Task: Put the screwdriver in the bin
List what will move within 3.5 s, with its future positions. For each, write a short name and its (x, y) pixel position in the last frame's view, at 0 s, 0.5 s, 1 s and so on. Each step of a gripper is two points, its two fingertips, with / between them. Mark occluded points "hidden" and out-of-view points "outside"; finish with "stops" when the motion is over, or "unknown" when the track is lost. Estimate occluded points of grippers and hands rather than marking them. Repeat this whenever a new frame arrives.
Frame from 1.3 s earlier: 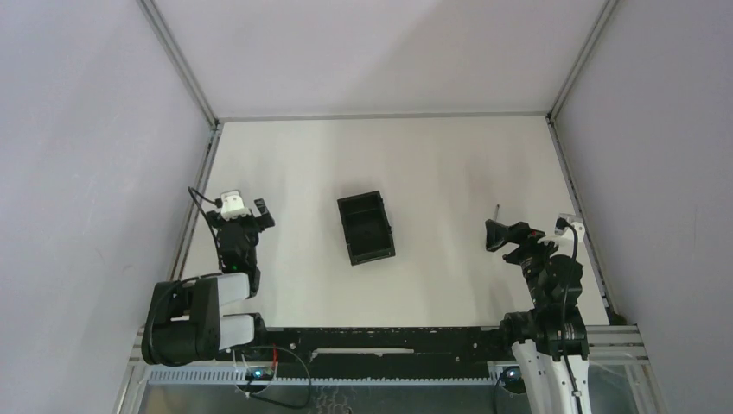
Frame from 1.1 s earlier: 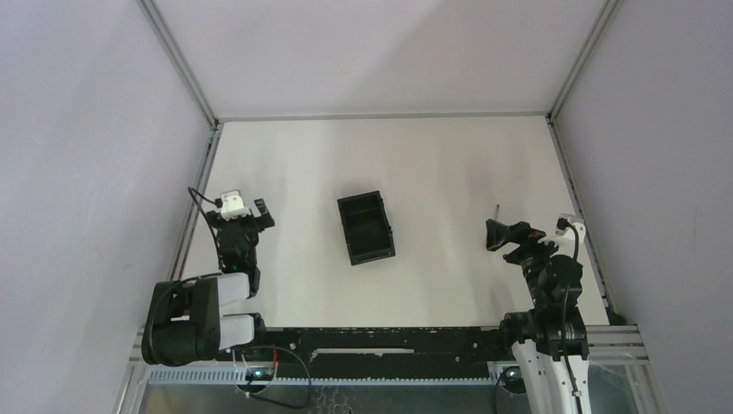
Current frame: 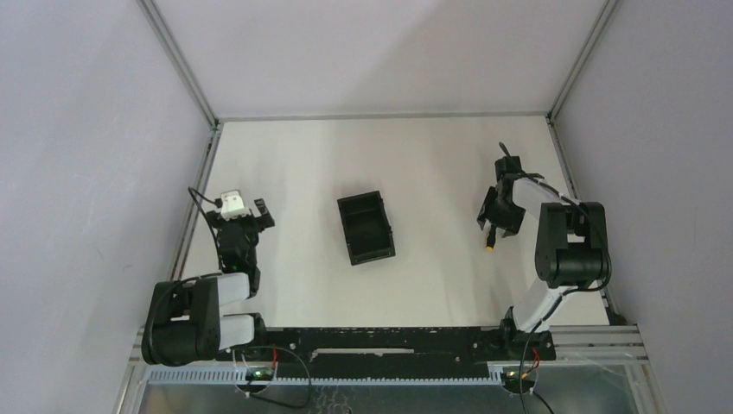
screwdriver with yellow and black handle: (494, 229) (497, 219) (492, 192) (451, 201) (404, 218) (365, 232) stops
right gripper: (481, 228)/(504, 236) (491, 223)/(497, 226) (486, 195)/(493, 197) (445, 203)/(452, 204) (400, 219)/(407, 217) (360, 231)/(369, 226) (373, 224)/(391, 217) (427, 227)/(448, 228)

